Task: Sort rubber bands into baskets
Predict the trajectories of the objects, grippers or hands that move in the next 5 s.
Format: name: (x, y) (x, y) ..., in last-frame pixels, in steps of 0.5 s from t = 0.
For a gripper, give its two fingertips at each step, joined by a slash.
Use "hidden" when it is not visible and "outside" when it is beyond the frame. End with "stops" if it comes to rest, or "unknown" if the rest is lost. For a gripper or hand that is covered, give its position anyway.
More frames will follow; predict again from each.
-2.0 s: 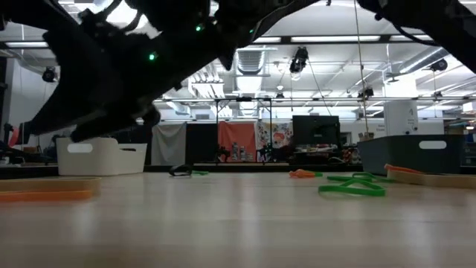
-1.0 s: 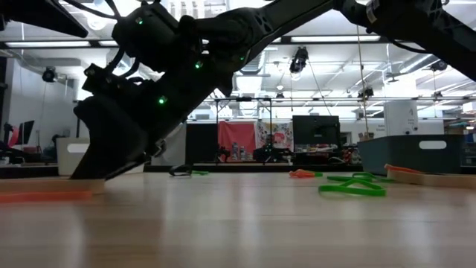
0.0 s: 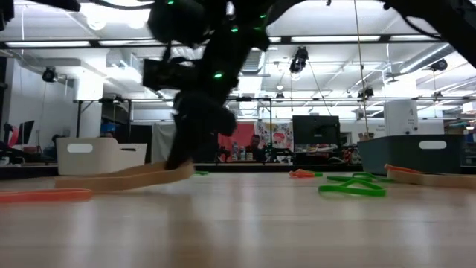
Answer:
wide tan rubber band: (124, 176) (191, 149) (202, 128) (201, 101) (191, 68) (188, 61) (148, 58) (139, 73) (132, 99) (122, 126) (118, 134)
robot's left gripper: (78, 9)/(78, 9) (92, 7)/(92, 7) (145, 32)/(145, 32) (160, 38)/(152, 27) (176, 50)/(167, 40) (178, 46)/(176, 44) (174, 17)/(174, 17) (166, 44)/(166, 44) (140, 88)/(140, 88) (128, 109)/(128, 109) (128, 116)/(128, 116)
robot's right gripper: (173, 164)/(173, 164) (210, 115)/(210, 115) (209, 86)/(209, 86) (201, 57)/(201, 57) (189, 26)/(189, 26) (187, 19)/(187, 19) (190, 28)/(193, 26) (214, 41)/(219, 38) (218, 52)/(223, 49) (220, 55)/(224, 52) (222, 58)/(227, 55)

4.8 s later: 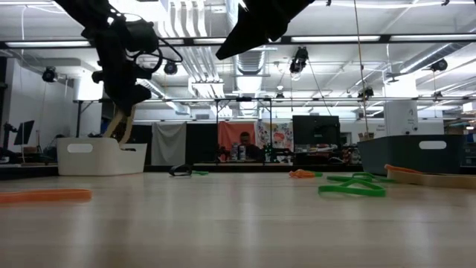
robot's left gripper: (128, 115)/(128, 115) (127, 115)/(127, 115) (124, 113)/(129, 116) (123, 111)/(132, 116) (126, 110)/(134, 115) (124, 110)/(132, 112) (158, 71)/(164, 69) (162, 60)/(162, 58) (175, 53)/(173, 52) (177, 51)/(174, 52) (185, 49)/(183, 50)
robot's right gripper: (220, 56)/(225, 53) (225, 62)/(229, 59) (225, 64)/(230, 61) (225, 64)/(230, 61) (225, 64)/(230, 61) (247, 85)/(250, 80) (272, 112)/(274, 106) (305, 133)/(310, 127) (380, 122)/(383, 122) (444, 138)/(455, 139) (437, 156)/(445, 155)

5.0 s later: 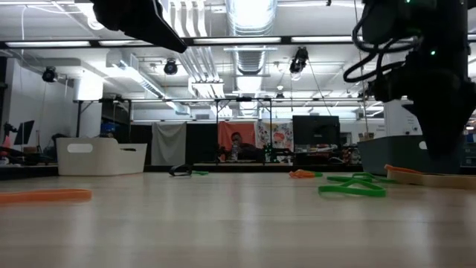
robot's left gripper: (185, 49)/(183, 50) (187, 47)/(185, 49) (188, 46)/(186, 48) (188, 46)/(186, 48) (188, 46)/(186, 48) (191, 42)/(185, 41) (196, 31)/(188, 29) (196, 31)/(188, 29) (196, 32)/(188, 29) (191, 34)/(175, 26) (194, 47)/(185, 45)
robot's right gripper: (437, 156)/(445, 155) (447, 185)/(452, 179) (439, 178)/(440, 177) (421, 156)/(421, 156) (451, 81)/(451, 81) outside outside outside outside outside (356, 91)/(361, 93)

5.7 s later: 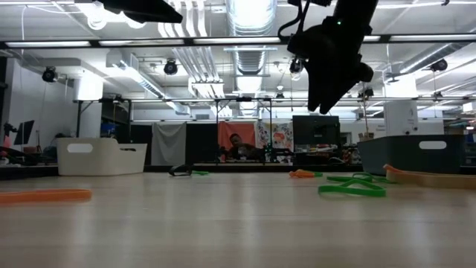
green rubber band: (349, 179) (349, 179) (349, 179) (349, 179) (349, 179) (344, 175) (309, 147) (305, 126) (336, 120) hidden hidden
robot's left gripper: (180, 20)/(173, 15) (184, 16)/(177, 10) (184, 16)/(177, 11) (184, 17)/(177, 11) (184, 17)/(177, 11) (184, 17)/(177, 11) (182, 24)/(177, 20) stops
robot's right gripper: (312, 110)/(322, 112) (311, 128)/(322, 131) (316, 163)/(326, 161) (323, 180)/(331, 176) (329, 182)/(331, 181) (326, 175)/(326, 175) (297, 136)/(297, 136) (298, 109)/(298, 109) (335, 108)/(335, 108) (367, 116)/(367, 116) (374, 116)/(375, 115)

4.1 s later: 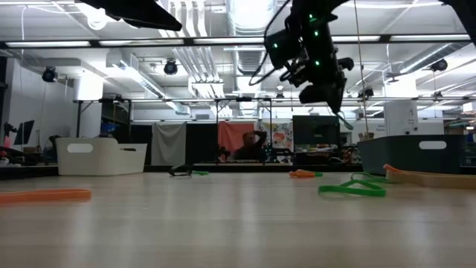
robot's left gripper: (180, 28)/(175, 24) (180, 28)/(174, 25) (181, 25)/(176, 22) (177, 34)/(172, 29) (148, 54)/(137, 38) (125, 67)/(115, 47) (69, 135)/(54, 122) (71, 172)/(53, 173) (63, 193)/(49, 198) (53, 205)/(52, 205) (66, 187)/(66, 187)
robot's right gripper: (339, 110)/(339, 110) (374, 115)/(374, 115) (373, 116)/(375, 114) (364, 119)/(372, 112) (330, 104)/(339, 100) (301, 72)/(306, 75) (302, 63)/(306, 68) (312, 68)/(314, 72) (318, 77)/(320, 80) (315, 75)/(317, 79) (314, 75)/(317, 79)

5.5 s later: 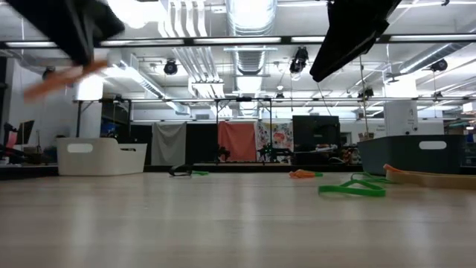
robot's left gripper: (86, 71)/(86, 71) outside outside outside outside outside (93, 15)/(78, 14) (138, 17)/(132, 17) (144, 26)/(138, 27) (141, 36)/(136, 37) (141, 46)/(136, 48)
robot's right gripper: (314, 75)/(316, 79) (307, 71)/(310, 74) (306, 71)/(310, 74) (306, 71)/(310, 74) (298, 66)/(303, 70) (270, 69)/(279, 75) (276, 90)/(286, 94) (299, 111)/(309, 113) (296, 140)/(306, 139) (306, 160)/(315, 156) (310, 166)/(319, 162)

